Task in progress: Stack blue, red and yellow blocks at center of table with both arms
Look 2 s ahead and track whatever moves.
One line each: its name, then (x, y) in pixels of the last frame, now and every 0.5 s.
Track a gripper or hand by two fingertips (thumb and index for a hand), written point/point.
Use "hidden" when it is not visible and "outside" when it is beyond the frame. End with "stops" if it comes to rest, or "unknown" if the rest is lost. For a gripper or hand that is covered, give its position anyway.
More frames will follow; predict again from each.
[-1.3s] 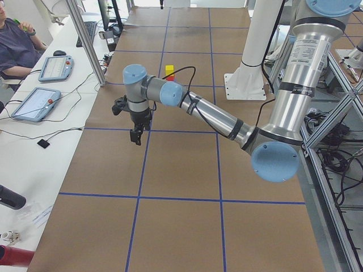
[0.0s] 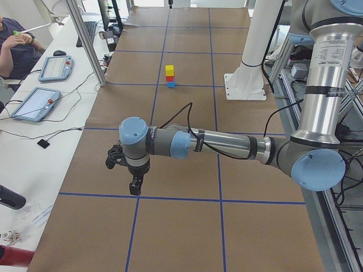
green-handled stick: (35, 28) (29, 24) (24, 22) (21, 23) (18, 24)
human hand on the left: (20, 35)/(26, 41) (23, 40)/(30, 42) (25, 44)/(33, 44) (26, 46)/(33, 46) (26, 47)/(33, 47)
human hand on the right: (22, 35)/(23, 39) (25, 34)/(25, 39) (26, 35)/(27, 40) (23, 38)/(28, 43) (22, 40)/(28, 45)
robot's left gripper: (138, 192)/(145, 173) (144, 197)/(149, 177) stops

